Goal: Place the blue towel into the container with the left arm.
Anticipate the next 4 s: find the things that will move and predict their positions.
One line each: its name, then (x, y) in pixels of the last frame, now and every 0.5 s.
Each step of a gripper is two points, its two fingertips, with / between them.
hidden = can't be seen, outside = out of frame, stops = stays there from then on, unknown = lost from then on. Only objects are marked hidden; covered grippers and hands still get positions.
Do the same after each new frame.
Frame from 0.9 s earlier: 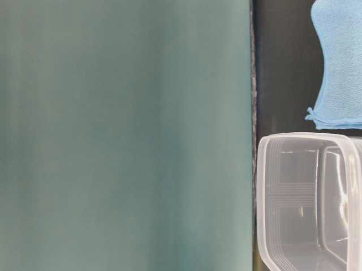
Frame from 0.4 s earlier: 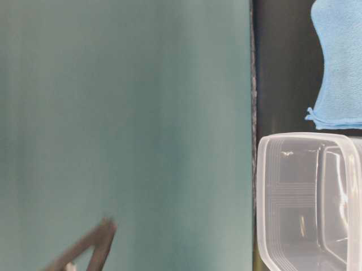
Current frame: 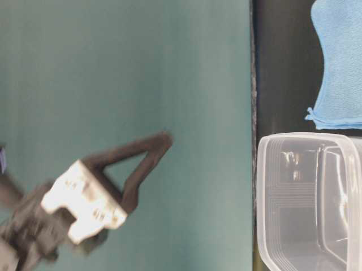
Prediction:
blue towel: (341, 64) (341, 64) (341, 64) (312, 95) (263, 148) (227, 192) (256, 202) (295, 209) (326, 213)
black robot gripper: (170, 136)/(166, 134) (255, 52)/(238, 71) (331, 48)/(326, 58) (322, 84)/(320, 88) (254, 147)/(250, 148) (203, 201)/(196, 199) (233, 214)/(226, 211) (248, 222)/(237, 214) (243, 222)/(225, 207)

